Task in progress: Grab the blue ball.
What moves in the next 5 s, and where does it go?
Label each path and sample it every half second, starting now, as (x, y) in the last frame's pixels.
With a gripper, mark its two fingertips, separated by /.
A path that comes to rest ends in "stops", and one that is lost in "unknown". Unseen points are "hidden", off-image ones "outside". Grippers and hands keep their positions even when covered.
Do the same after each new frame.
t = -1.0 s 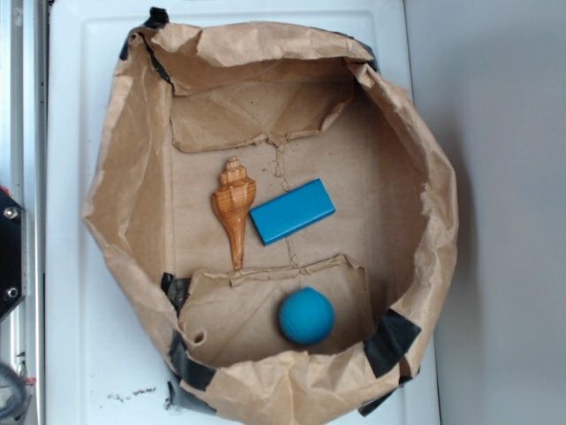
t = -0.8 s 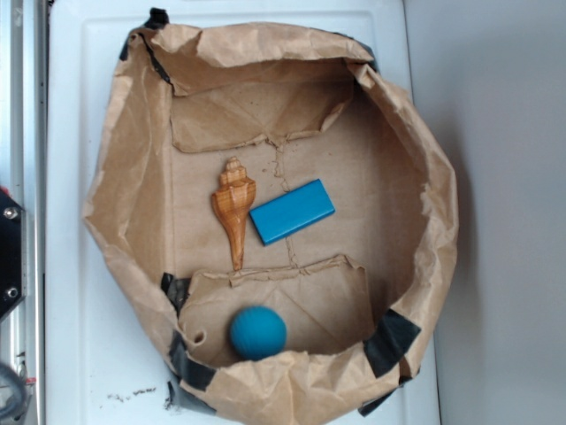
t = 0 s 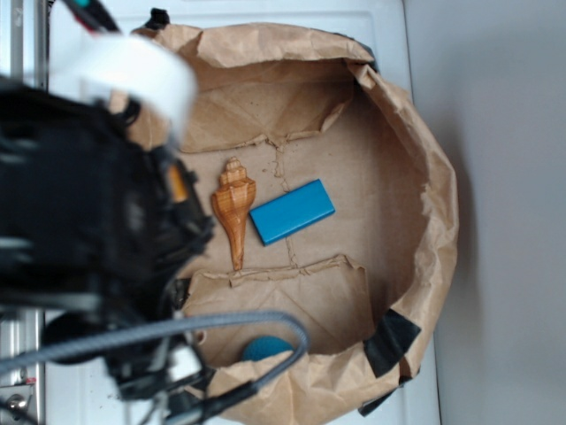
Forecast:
blue ball: (268, 362) (262, 341) (275, 297) (272, 305) hidden hidden hidden hidden hidden hidden hidden
black robot gripper: (146, 177)/(141, 310) (157, 184)/(153, 310) (243, 182)/(239, 301) (270, 214)/(265, 312) (274, 288)/(265, 367) (306, 302)/(288, 376) (310, 305)/(290, 372) (301, 288)/(275, 363) (292, 270)/(261, 354) (300, 297)/(268, 371) (318, 297)/(287, 367)

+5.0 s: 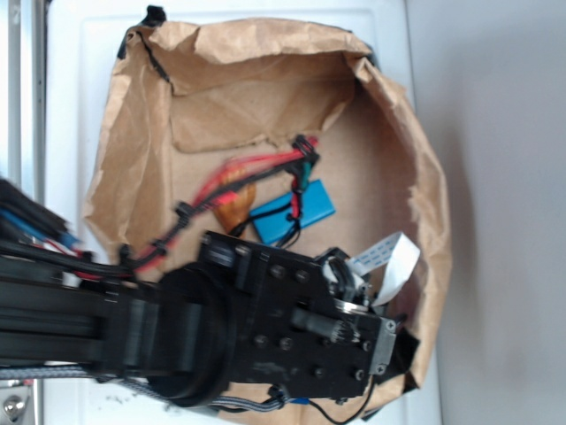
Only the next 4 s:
black robot gripper: (318, 297)/(287, 367) (312, 299)/(291, 349) (290, 238)/(274, 321) (262, 185)/(255, 299) (270, 204)/(264, 303) (273, 270)/(265, 347) (268, 248)/(255, 317) (264, 226)/(245, 288) (261, 212)/(239, 270)

